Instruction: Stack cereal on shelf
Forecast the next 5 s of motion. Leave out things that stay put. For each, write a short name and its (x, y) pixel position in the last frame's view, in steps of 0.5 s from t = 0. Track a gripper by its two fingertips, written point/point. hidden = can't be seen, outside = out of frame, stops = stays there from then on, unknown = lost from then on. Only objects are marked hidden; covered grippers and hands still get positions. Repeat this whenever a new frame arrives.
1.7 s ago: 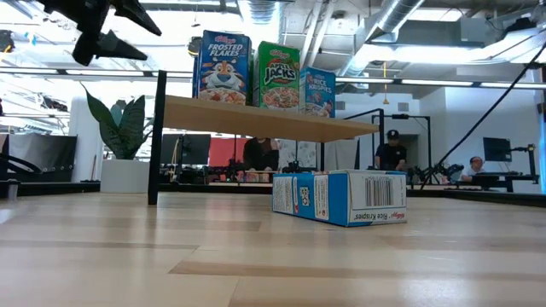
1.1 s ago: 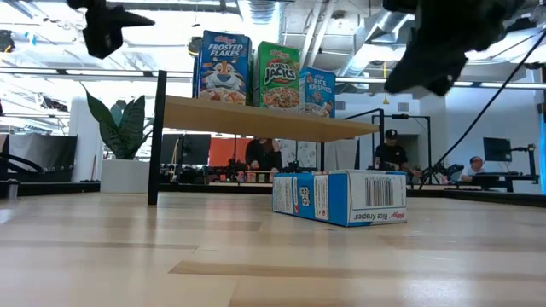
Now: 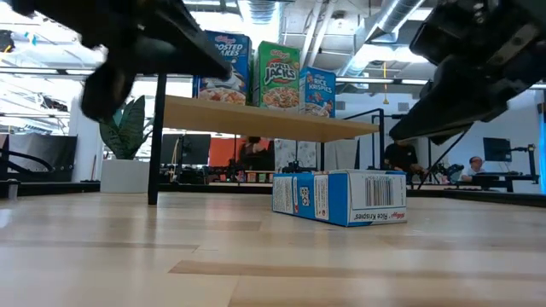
blue Rice Krispies cereal box: (338, 197) (338, 197) (339, 197) (347, 197) (355, 197) (362, 197) (362, 197) (355, 182) (350, 176) (352, 196) (349, 196)
robot's left gripper: (238, 55)/(238, 55) (260, 81)/(260, 81) (260, 98)/(260, 98) (261, 99)/(261, 99) (276, 106)/(276, 106) (339, 150)/(339, 150) (332, 171)/(332, 171) (323, 192)/(323, 192) (292, 202)/(292, 202) (302, 187)/(302, 187) (303, 185)/(303, 185)
robot's right gripper: (388, 143)/(388, 144) (377, 173)/(377, 173) (393, 191)/(392, 192) (421, 199)/(420, 200) (427, 211)/(426, 212) (430, 211)/(430, 211) (431, 210)/(430, 211) (431, 210)/(430, 210) (434, 212)/(433, 212) (405, 158)/(404, 158) (390, 180)/(390, 180)

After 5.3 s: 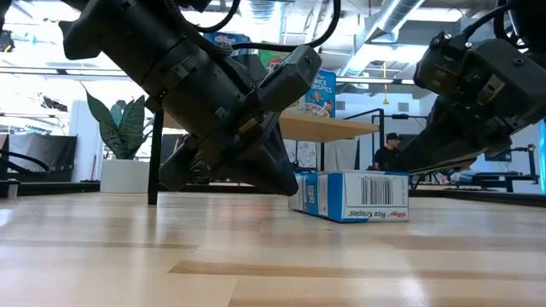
blue Rice Krispies cereal box: (348, 195) (395, 176) (389, 176) (374, 177) (362, 180) (362, 180) (362, 180) (363, 180) (367, 175) (375, 164) (368, 137)
robot's left gripper: (304, 184)/(304, 184) (311, 176)/(311, 176) (344, 125)/(344, 125) (341, 143)/(341, 143) (336, 152)/(336, 152) (328, 165)/(328, 165) (325, 168)/(325, 168) (322, 171)/(322, 171) (320, 173)/(320, 173) (327, 170)/(327, 170) (304, 104)/(313, 93)
robot's right gripper: (393, 192)/(393, 192) (414, 212)/(414, 212) (407, 206)/(407, 206) (405, 197)/(405, 197) (394, 163)/(394, 164) (456, 126)/(431, 135) (407, 146)/(378, 137) (394, 169)/(356, 156) (397, 181)/(361, 170) (397, 170)/(379, 167) (386, 139)/(370, 136)

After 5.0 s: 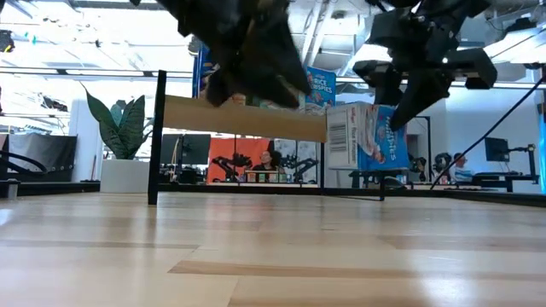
blue Rice Krispies cereal box: (368, 137) (356, 124) (345, 115) (334, 106) (336, 105) (345, 61) hidden hidden hidden hidden hidden
robot's left gripper: (304, 104)/(313, 93) (308, 74)/(335, 42) (311, 92)/(341, 65) (315, 97)/(345, 73) (322, 92)/(339, 78) (326, 53)/(344, 37) outside outside outside outside outside
robot's right gripper: (386, 139)/(370, 136) (380, 127)/(365, 124) (366, 120)/(354, 117) (358, 114)/(347, 111) (361, 113)/(347, 110) (397, 18)/(377, 40) outside outside outside outside outside

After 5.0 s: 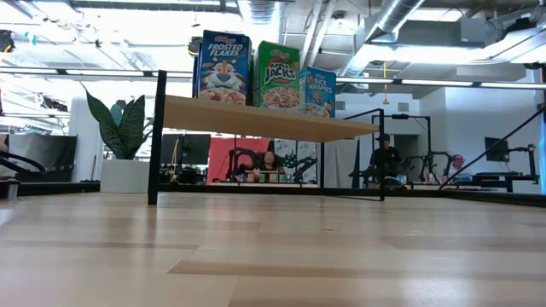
blue Rice Krispies cereal box: hidden hidden hidden hidden hidden hidden (352, 23) (347, 42) (338, 75) (334, 75) (335, 83)
robot's right gripper: outside outside outside outside outside outside outside (353, 42)/(346, 42) (348, 69)/(341, 69) (343, 73)/(335, 74) (342, 72)/(334, 72)

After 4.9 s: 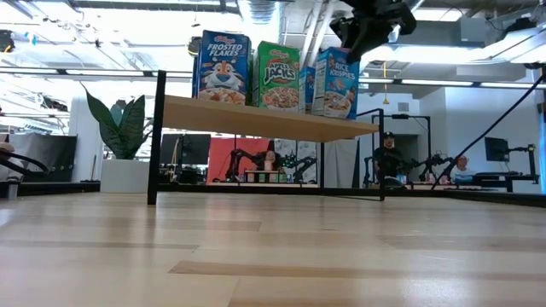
robot's left gripper: outside outside outside outside outside outside outside outside outside outside (137, 37)/(128, 2)
robot's right gripper: (343, 73)/(334, 74) (341, 73)/(333, 73) (340, 73)/(332, 73) (338, 72)/(327, 73) (339, 75)/(327, 75) (339, 78)/(328, 77) (340, 73)/(330, 73) outside outside outside outside

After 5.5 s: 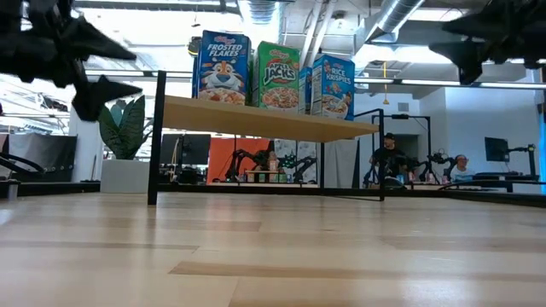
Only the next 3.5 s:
robot's right gripper: (433, 38)/(421, 59) (427, 61)/(414, 81) (425, 78)/(413, 97) stops

